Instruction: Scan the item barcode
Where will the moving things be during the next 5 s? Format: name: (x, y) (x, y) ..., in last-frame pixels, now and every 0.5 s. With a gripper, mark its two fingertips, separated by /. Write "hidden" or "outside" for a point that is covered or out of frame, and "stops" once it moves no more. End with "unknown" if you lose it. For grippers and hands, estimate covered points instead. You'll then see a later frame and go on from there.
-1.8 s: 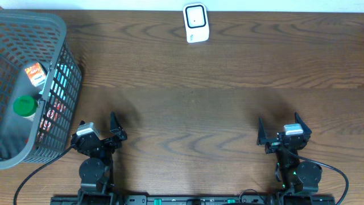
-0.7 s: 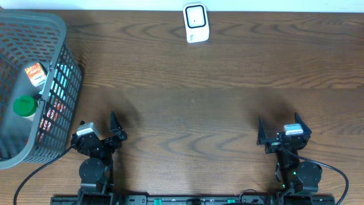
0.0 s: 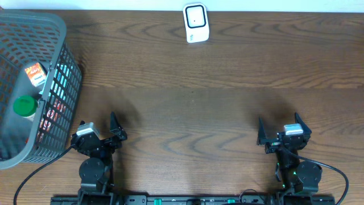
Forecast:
left gripper: (82, 121)/(113, 112) (92, 118)/(123, 113) (85, 114)/(124, 110) (112, 95)/(145, 107) (78, 73)/(107, 93) (21, 51)/(49, 73) (11, 63)/(35, 79) (11, 78)/(33, 90) (17, 95)/(38, 102) (19, 103)/(39, 107) (20, 105)/(39, 110)

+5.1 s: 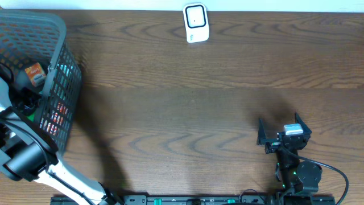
white jar with green lid: (30, 113) (47, 63) (67, 28) (99, 50) (131, 73) (150, 86) stops
left gripper: (20, 106)/(39, 110) (34, 56)/(53, 70) (52, 21)/(71, 41) (87, 46)/(106, 56) (121, 71)/(141, 72) (139, 87)/(165, 78) (56, 22)/(86, 37) (21, 41)/(47, 60) (31, 62)/(47, 80) (43, 72)/(50, 87) (46, 77)/(50, 87)

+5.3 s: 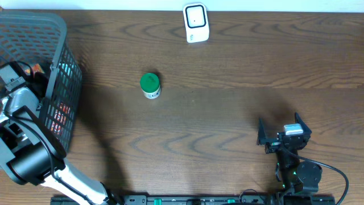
teal wipes packet: (57, 80) (32, 78) (59, 59) (119, 59) (174, 67) (182, 84) (183, 95) (182, 101) stops
left gripper: (47, 79)/(50, 85) (22, 81)/(28, 88) (43, 65)/(51, 75) (107, 62)/(118, 70) (168, 66)/(179, 71) (178, 78)/(186, 84) (181, 84)/(193, 89) (166, 76)/(188, 86) (79, 63)/(91, 87) (16, 70)/(42, 85) (14, 79)/(34, 90)

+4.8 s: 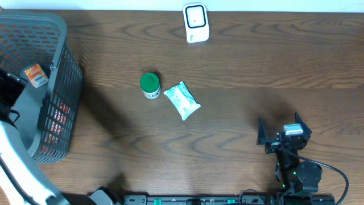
red candy bar: (56, 126) (56, 126) (56, 126) (54, 125) (60, 104) (72, 66) (149, 62) (211, 84) (225, 98) stops
left gripper: (6, 72)/(27, 82) (27, 91)/(44, 101) (38, 106)/(50, 119) (44, 114)/(52, 122) (53, 98)/(58, 104) (66, 63)/(72, 71) (145, 57)/(149, 68) (209, 79)/(211, 89) (225, 87)/(231, 104) (146, 32)/(152, 57) (54, 20)/(66, 51)

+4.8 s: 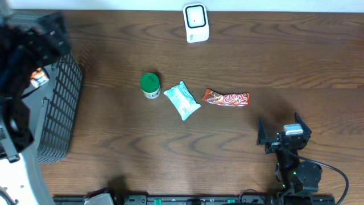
small orange box: (36, 76) (36, 76) (36, 76) (36, 76) (36, 76) hidden hidden hidden (91, 42) (195, 61) hidden
left gripper: (57, 15)/(68, 48) (49, 27)/(61, 55) (40, 39)/(55, 62) (32, 51)/(48, 69) (33, 66)/(46, 77) (31, 72)/(44, 76) (27, 66)/(40, 72) (25, 49)/(41, 54) (85, 43)/(100, 47) (190, 65)/(201, 70) (193, 84)/(210, 88)

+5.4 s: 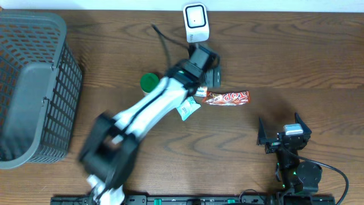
left gripper: (191, 80)/(216, 85) (102, 44)/(147, 40) (16, 56)/(83, 49) (18, 78)/(82, 70) (30, 96)/(87, 91) (42, 114)/(93, 113) (47, 121)/(95, 121) stops
right gripper: (260, 117)/(296, 112) (260, 117)/(296, 112) (260, 117)/(296, 112) (259, 118)/(294, 112) (255, 118)/(289, 111) (252, 119)/(284, 111) (247, 115)/(275, 106) (242, 107)/(264, 98) (236, 100)/(253, 91) (233, 101)/(246, 90) (234, 102)/(246, 91)

